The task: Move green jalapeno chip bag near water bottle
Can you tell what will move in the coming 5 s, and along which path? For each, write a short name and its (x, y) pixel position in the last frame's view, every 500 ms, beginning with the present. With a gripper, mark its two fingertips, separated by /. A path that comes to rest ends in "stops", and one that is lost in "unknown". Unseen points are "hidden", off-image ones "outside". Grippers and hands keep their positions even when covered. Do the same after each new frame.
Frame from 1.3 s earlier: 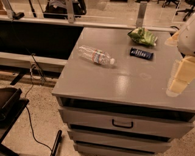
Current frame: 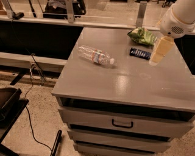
green jalapeno chip bag: (142, 37) (142, 37) (142, 37) (142, 37) (142, 37) (142, 37) (142, 37) (142, 37) (143, 37) (140, 35) (136, 30)
robot gripper with yellow fingers: (152, 64)/(157, 25) (150, 62)/(157, 24) (151, 56)/(159, 22) (152, 47)/(161, 20) (148, 41)/(161, 18) (141, 40)/(156, 20) (136, 41)/(151, 24) (137, 41)/(146, 29) (140, 40)/(143, 33) (137, 37)/(141, 31) (134, 33)/(137, 28)

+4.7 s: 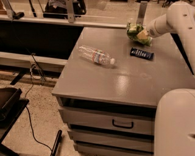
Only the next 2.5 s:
green jalapeno chip bag: (139, 34) (132, 29) (124, 30) (117, 33) (113, 36) (111, 41)
robot gripper with yellow fingers: (137, 37)/(140, 31) (131, 33)/(135, 27) (124, 33)/(127, 28) (118, 36)/(121, 29) (116, 40)/(118, 31) (115, 53)/(116, 29)

